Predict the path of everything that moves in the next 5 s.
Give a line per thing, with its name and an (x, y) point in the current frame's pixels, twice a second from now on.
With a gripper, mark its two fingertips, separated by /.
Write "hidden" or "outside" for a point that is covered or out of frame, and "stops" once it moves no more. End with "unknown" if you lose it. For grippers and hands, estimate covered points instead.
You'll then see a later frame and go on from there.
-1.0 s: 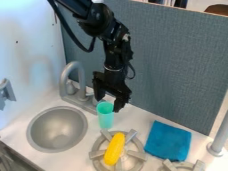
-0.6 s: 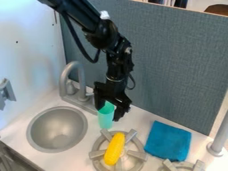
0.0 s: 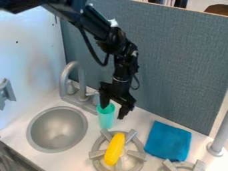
green plastic cup: (106, 115) (105, 115) (101, 114) (90, 115) (72, 117) (65, 144) (59, 151) (62, 151) (65, 152) (67, 152) (68, 153)
black robot gripper: (103, 109)/(120, 119) (102, 110)/(116, 120) (102, 112)/(108, 117) (94, 114)/(96, 117) (75, 115)/(78, 119) (66, 142)/(69, 146) (60, 151)/(63, 155) (62, 151)/(65, 155) (63, 150)/(67, 155) (67, 146)/(72, 152) (79, 123)/(91, 133)

